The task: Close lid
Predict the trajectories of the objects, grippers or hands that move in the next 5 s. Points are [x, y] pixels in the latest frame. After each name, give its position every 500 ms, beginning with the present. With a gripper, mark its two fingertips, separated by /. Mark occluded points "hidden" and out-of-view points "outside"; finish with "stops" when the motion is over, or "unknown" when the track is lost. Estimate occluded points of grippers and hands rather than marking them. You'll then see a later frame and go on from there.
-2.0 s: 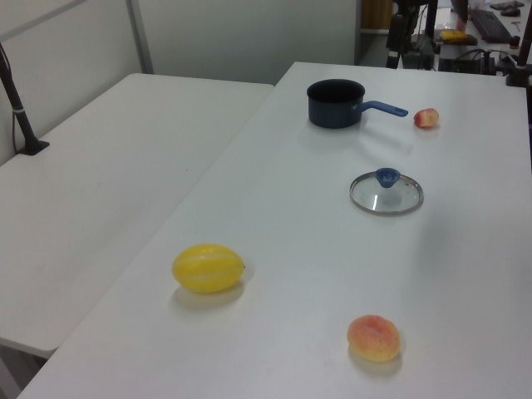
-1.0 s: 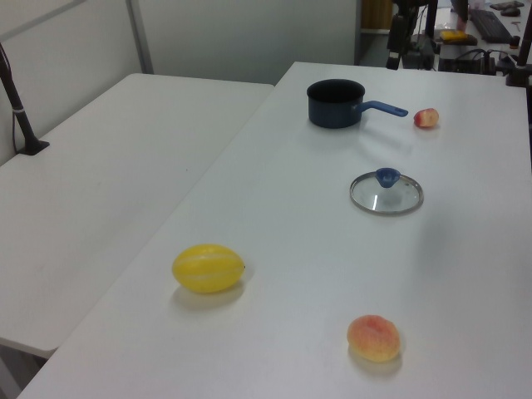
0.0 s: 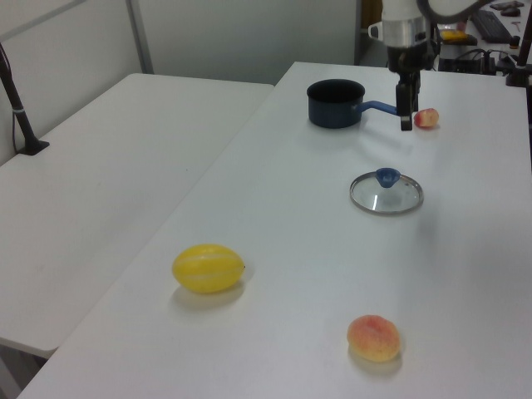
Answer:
glass lid with blue knob: [387, 191] [387, 191] [387, 191] [387, 191] [387, 191] [388, 192] [388, 177] [384, 145] [381, 108] [373, 79] [362, 69]
gripper: [412, 113]/[406, 130] [404, 146]/[397, 165] [394, 158]/[388, 177] [386, 169]/[380, 189] [384, 174]/[380, 190] [384, 175]/[380, 190] [387, 162]/[383, 177] [381, 128]/[376, 141] [381, 88]/[373, 99] [376, 61]/[363, 70] [367, 54]/[353, 61]

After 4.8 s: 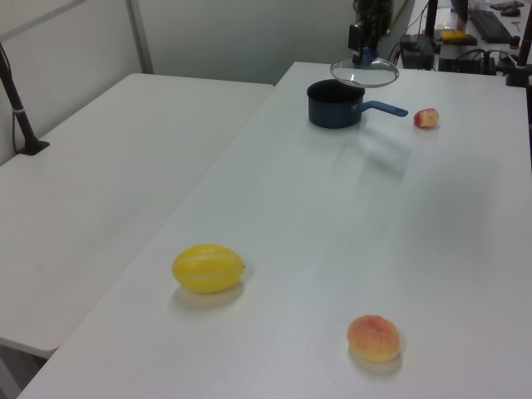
glass lid with blue knob: [364, 71] [359, 66] [353, 67] [347, 77] [344, 82] [342, 81] [341, 80] [339, 78] [338, 82] [338, 86] [339, 87]
gripper: [370, 55]/[356, 63] [364, 51]/[350, 58] [362, 53]/[347, 61] [354, 64]/[340, 71] [350, 69]/[335, 77] [349, 67]/[334, 74] [348, 65]/[333, 73] [345, 63]/[331, 70] [345, 67]/[330, 75] [344, 72]/[330, 79] [344, 72]/[330, 80]

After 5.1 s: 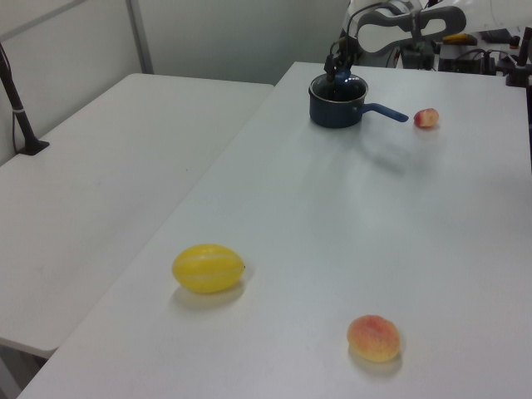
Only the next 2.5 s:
gripper: [344, 72]/[330, 80] [348, 70]/[327, 81] [347, 52]/[326, 62] [376, 38]/[354, 49] [402, 29]/[379, 38] [425, 29]/[406, 40]

